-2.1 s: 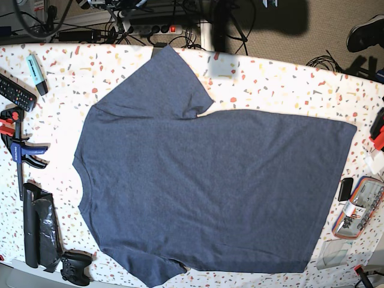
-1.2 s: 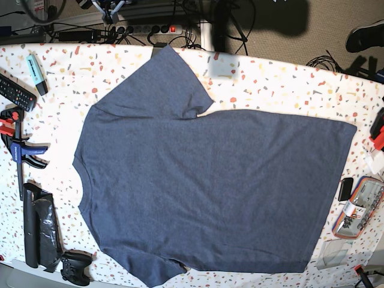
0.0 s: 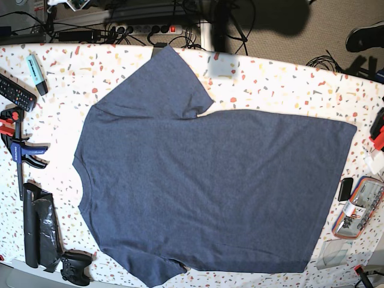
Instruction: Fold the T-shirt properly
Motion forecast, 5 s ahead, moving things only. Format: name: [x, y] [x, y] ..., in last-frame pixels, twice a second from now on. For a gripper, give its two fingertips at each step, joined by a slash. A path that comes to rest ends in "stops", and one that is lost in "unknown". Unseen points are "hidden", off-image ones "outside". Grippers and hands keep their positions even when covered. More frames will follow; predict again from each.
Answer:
dark blue T-shirt: [203, 179] [203, 179] [203, 179] [203, 179] [203, 179] [201, 181] [201, 181] [201, 181] [201, 181] [201, 176] [204, 162]
robot's left gripper: [309, 2]/outside [333, 52]/[323, 44] [354, 107]/[347, 98] [346, 124]/[341, 113] [344, 132]/[341, 122] [341, 132]/[339, 124] [337, 121]/[337, 120] [338, 120]/[338, 119] [338, 120]/[338, 119] [337, 121]/[337, 120] [346, 117]/[346, 117]
robot's right gripper: outside/[105, 2] [130, 7]/[120, 22] [127, 25]/[115, 39] [125, 38]/[112, 52] [125, 38]/[111, 51] [123, 37]/[110, 50] [109, 44]/[91, 64] [134, 53]/[123, 73] [143, 70]/[134, 89] [140, 82]/[140, 82] [123, 71]/[123, 72]

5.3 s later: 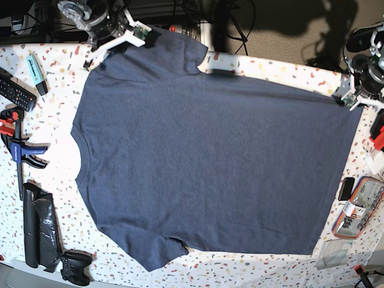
dark blue T-shirt: [205, 153] [205, 150] [204, 154] [201, 166] [201, 172] [200, 176] [200, 177] [200, 177] [200, 177] [201, 171] [201, 155]
robot's left gripper: [347, 91]/[346, 90] [343, 77]/[342, 76] [341, 99]/[340, 98] [339, 140]/[338, 139] [342, 152]/[341, 152] [335, 159]/[334, 158] [367, 165]/[353, 157] [353, 164]/[342, 161] [325, 154]/[325, 154] [320, 137]/[319, 137] [318, 104]/[317, 104]
robot's right gripper: [124, 48]/[124, 48] [126, 34]/[125, 34] [111, 92]/[111, 92] [114, 120]/[113, 121] [118, 137]/[117, 138] [119, 143]/[118, 144] [119, 150]/[106, 159] [105, 152]/[103, 152] [101, 134]/[101, 134] [104, 116]/[103, 116] [98, 90]/[97, 90]

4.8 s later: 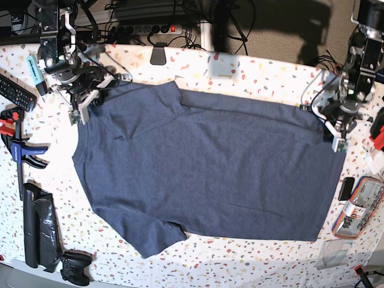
dark blue T-shirt: [203, 164] [199, 142] [198, 132] [197, 126] stops
robot's left gripper: [319, 118]/[318, 118] [314, 87]/[314, 87] [323, 95]/[323, 95] [340, 163]/[326, 159] [331, 196]/[321, 197] [327, 198]/[316, 200] [325, 192]/[314, 192] [330, 188]/[318, 188] [313, 183]/[311, 182] [312, 185]/[311, 185] [311, 184]/[309, 185]
robot's right gripper: [107, 99]/[106, 99] [92, 74]/[92, 74] [75, 85]/[74, 85] [78, 119]/[63, 122] [81, 122]/[66, 125] [81, 119]/[66, 122] [83, 116]/[68, 119] [83, 115]/[68, 119] [83, 115]/[68, 119] [79, 149]/[63, 151] [104, 201]/[89, 203]

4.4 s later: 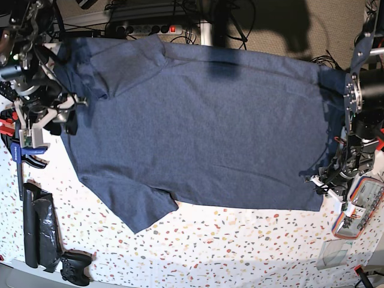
dark blue T-shirt: [197, 126] [197, 126] [197, 126] [197, 126] [197, 126] [197, 126] [196, 127] [196, 130] [196, 131] [195, 133] [189, 135]
robot's left gripper: [312, 184]/[311, 184] [311, 185]/[310, 185] [311, 184]/[310, 184] [311, 184]/[310, 184] [311, 184]/[310, 184] [311, 184]/[310, 184] [311, 184]/[310, 184] [311, 196]/[310, 196] [301, 193]/[300, 193] [292, 191]/[291, 191] [270, 222]/[269, 222]
robot's right gripper: [79, 138]/[66, 141] [104, 186]/[88, 189] [86, 205]/[72, 202] [86, 187]/[73, 185] [91, 189]/[80, 188] [91, 187]/[79, 186] [86, 181]/[85, 181] [90, 198]/[89, 198] [96, 208]/[95, 208] [94, 188]/[93, 188] [92, 188]/[91, 188]

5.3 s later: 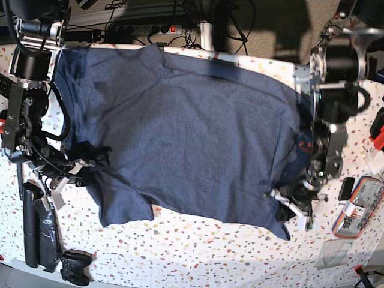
dark blue T-shirt: [185, 136] [190, 133] [197, 115] [198, 108] [197, 100] [196, 98] [196, 98] [196, 98] [196, 98] [196, 98] [206, 100]
robot's left gripper: [278, 221]/[277, 221] [316, 194]/[315, 194] [335, 179]/[334, 179] [345, 168]/[344, 168] [348, 143]/[346, 143] [350, 127]/[335, 125] [347, 134]/[333, 132] [345, 136]/[333, 134] [339, 120]/[328, 119] [326, 122]/[325, 122] [345, 127]/[343, 127]
robot's right gripper: [92, 188]/[91, 188] [97, 174]/[96, 174] [66, 152]/[65, 152] [52, 143]/[51, 143] [55, 126]/[54, 126] [65, 115]/[49, 119] [68, 120]/[52, 124] [68, 120]/[52, 124] [68, 120]/[52, 124] [66, 129]/[50, 132] [66, 129]/[50, 132]

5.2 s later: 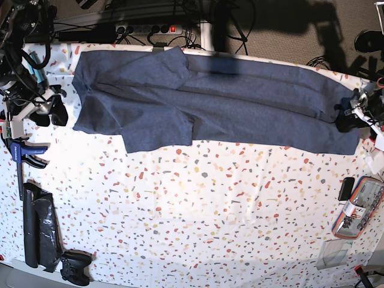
dark blue T-shirt: [214, 101] [214, 101] [213, 101] [221, 103] [230, 105] [220, 105] [207, 104] [198, 102] [193, 101] stops
robot's left gripper: [347, 127]/[339, 127] [353, 119]/[343, 119] [337, 124]/[333, 124] [352, 128]/[350, 129] [359, 136]/[358, 137] [312, 134]/[310, 133] [244, 119]/[242, 119] [205, 113]/[192, 108] [217, 144]/[198, 131] [239, 131]/[227, 124] [199, 97]/[199, 96]
robot's right gripper: [66, 128]/[51, 132] [66, 128]/[51, 131] [66, 128]/[51, 131] [66, 128]/[51, 131] [78, 125]/[63, 129] [94, 121]/[78, 127] stops

